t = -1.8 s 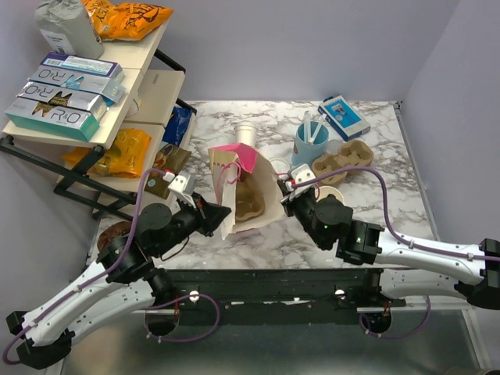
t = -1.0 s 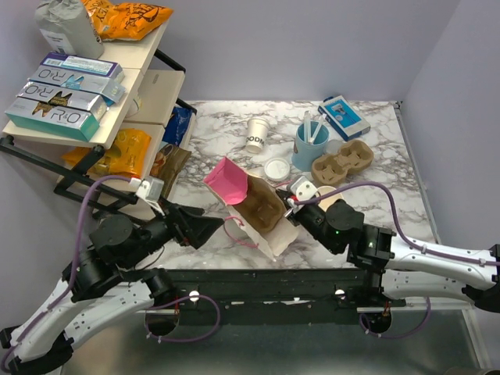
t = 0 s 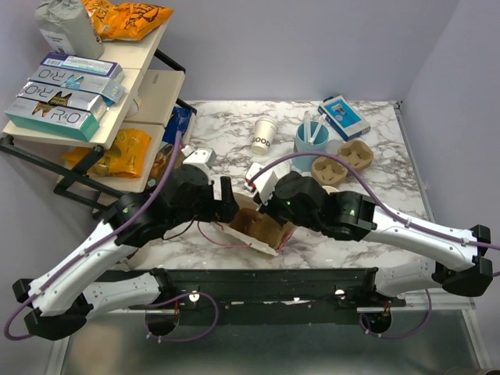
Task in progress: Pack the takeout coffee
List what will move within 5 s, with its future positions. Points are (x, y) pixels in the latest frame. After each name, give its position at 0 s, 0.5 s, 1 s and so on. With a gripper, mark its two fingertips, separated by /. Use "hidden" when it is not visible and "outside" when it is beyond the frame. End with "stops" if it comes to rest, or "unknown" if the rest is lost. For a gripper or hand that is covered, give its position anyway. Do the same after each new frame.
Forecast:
paper bag with pink handles: (256, 223) (255, 219) (253, 217) (252, 215) (250, 211) (252, 209) (254, 204) (252, 203) (260, 213) (257, 209) (248, 201)
brown pulp cup carrier: (258, 227) (255, 229) (256, 222) (258, 214) (259, 207) (254, 213) (256, 205) (252, 205) (253, 209) stops
robot's left gripper: (211, 204)/(238, 207) (217, 201)/(223, 201) (217, 205)/(217, 205) (212, 210)/(225, 207) (194, 213)/(219, 207) (193, 212)/(219, 205) (187, 210)/(211, 203) (188, 207)/(213, 202) (186, 207)/(208, 210) (201, 201)/(225, 205) (199, 196)/(225, 198)
robot's right gripper: (261, 202)/(262, 202) (256, 190)/(282, 168) (276, 209)/(303, 198) (282, 208)/(282, 208) (279, 184)/(279, 184) (278, 185)/(278, 185) (280, 189)/(280, 189) (272, 175)/(272, 175) (280, 181)/(280, 181) (270, 175)/(270, 175) (273, 172)/(297, 164)

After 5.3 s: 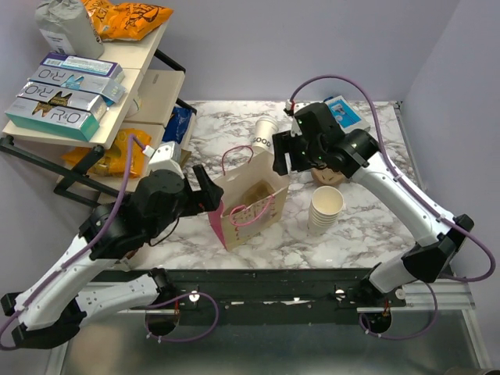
paper bag with pink handles: (248, 201) (251, 198) (256, 181) (257, 180) (256, 184) (256, 184) (253, 189) (249, 186) (261, 195) (267, 211) (268, 218)
brown pulp cup carrier: (252, 209) (253, 208) (257, 188) (257, 192) (256, 197) (256, 197) (253, 200) (248, 190) (259, 196) (264, 208) (264, 214)
robot's left gripper: (194, 194)/(222, 190) (209, 201)/(230, 196) (219, 183)/(219, 183) (201, 191)/(232, 187) (197, 182)/(226, 174) (208, 186)/(236, 179) (224, 191)/(224, 191) (223, 200)/(223, 200) (236, 213)/(236, 213) (243, 229)/(243, 229) (241, 247)/(241, 247)
robot's right gripper: (275, 168)/(296, 161) (282, 177)/(282, 177) (284, 164)/(284, 164) (279, 169)/(304, 162) (282, 157)/(310, 151) (276, 161)/(300, 156) (283, 174)/(283, 174) (275, 176)/(275, 176) (279, 188)/(290, 180) (295, 197)/(315, 182) (304, 203)/(322, 186)

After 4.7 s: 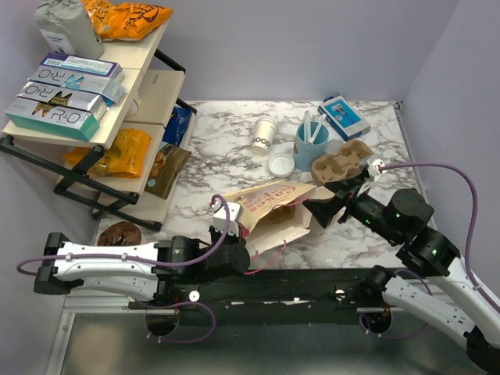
paper bag with pink handles: (270, 217) (266, 218) (268, 222) (259, 213) (250, 198) (250, 195) (255, 196) (257, 206) (256, 206) (251, 207) (250, 209)
brown pulp cup carrier: (266, 213) (262, 215) (263, 219) (257, 211) (250, 199) (249, 195) (246, 194) (241, 200) (243, 199) (247, 197) (249, 199)
robot's left gripper: (244, 240)/(244, 240) (238, 247)/(238, 247) (234, 235)/(234, 235) (220, 214)/(220, 214) (221, 216)/(221, 216) (215, 218)/(241, 209) (224, 209)/(246, 218) (208, 177)/(239, 177) (217, 171)/(248, 171) (226, 180)/(245, 180) (233, 183)/(233, 183)
robot's right gripper: (304, 200)/(324, 184) (298, 208)/(315, 189) (291, 200)/(305, 187) (301, 179)/(322, 170) (279, 194)/(299, 182) (282, 178)/(282, 178) (273, 166)/(273, 166) (261, 166)/(261, 166) (259, 168)/(259, 168) (259, 171)/(259, 171) (253, 176)/(256, 166)

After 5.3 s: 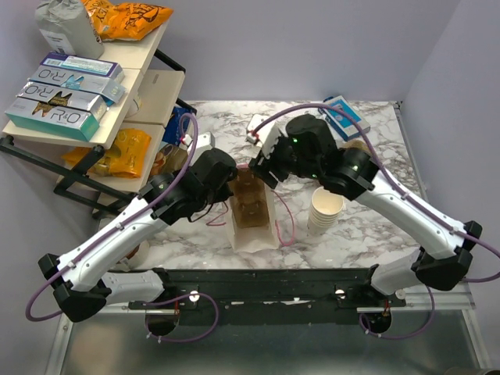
paper bag with pink handles: (252, 209) (255, 203) (253, 204) (252, 204) (252, 204) (254, 204) (258, 200) (260, 195) (260, 195) (258, 197) (252, 203)
robot's right gripper: (252, 173)/(263, 152) (248, 184)/(251, 180) (242, 199)/(242, 199) (240, 206)/(240, 206) (244, 215)/(244, 215) (248, 212)/(248, 212) (252, 215)/(252, 215) (238, 196)/(238, 196) (233, 188)/(233, 188) (233, 191)/(243, 184) (248, 184)/(263, 168)

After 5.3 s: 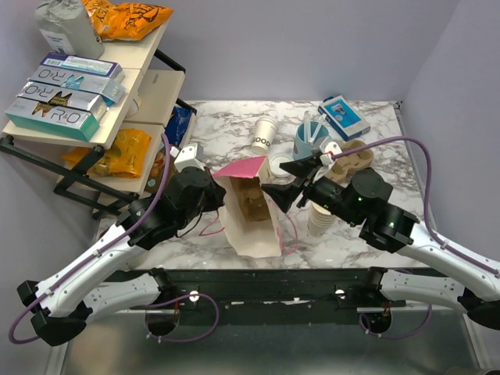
paper bag with pink handles: (248, 207) (243, 213) (251, 215) (254, 215) (253, 209) (264, 201) (270, 203) (271, 200) (257, 191) (223, 187) (224, 197)
brown pulp cup carrier: (252, 196) (245, 199) (251, 202) (254, 204) (260, 208) (268, 210) (270, 213) (272, 211) (259, 205) (226, 200) (225, 205)
robot's left gripper: (224, 190)/(224, 190) (223, 190)/(223, 190) (234, 187)/(234, 187) (238, 189)/(238, 189) (223, 182)/(250, 188) (206, 175)/(235, 176) (210, 196)/(238, 192) (226, 205)/(248, 198) (227, 201)/(227, 201) (200, 203)/(200, 203) (184, 211)/(210, 202)
robot's right gripper: (263, 184)/(280, 164) (270, 197)/(286, 173) (249, 187)/(263, 160) (263, 174)/(264, 174) (271, 175)/(271, 175) (280, 168)/(297, 165) (292, 167)/(319, 159) (292, 161)/(319, 154) (301, 165)/(328, 157) (297, 167)/(324, 159) (268, 141)/(293, 129)

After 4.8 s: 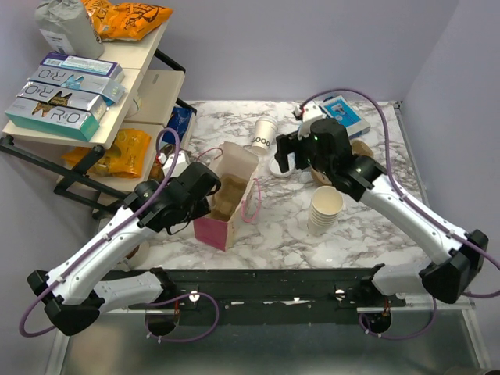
white lidded coffee cup: (265, 135) (265, 135) (265, 135) (264, 135) (259, 143) (258, 152) (256, 152) (256, 155) (257, 155) (259, 144) (268, 126)
robot's left gripper: (192, 210)/(204, 205) (179, 198)/(208, 189) (171, 194)/(200, 187) (177, 194)/(206, 187) (181, 190)/(211, 183) (176, 190)/(205, 183) (176, 190)/(205, 183) (177, 191)/(205, 183) (177, 191)/(205, 183) (174, 190)/(202, 182) (193, 183)/(218, 180)
robot's right gripper: (277, 154)/(303, 144) (254, 112)/(277, 102) (247, 121)/(267, 111) (250, 121)/(270, 114) (253, 134)/(268, 129) (263, 133)/(266, 132) (261, 135)/(269, 131) (258, 143)/(266, 139) (262, 141)/(265, 139) (265, 132)/(267, 131) (283, 120)/(285, 117)

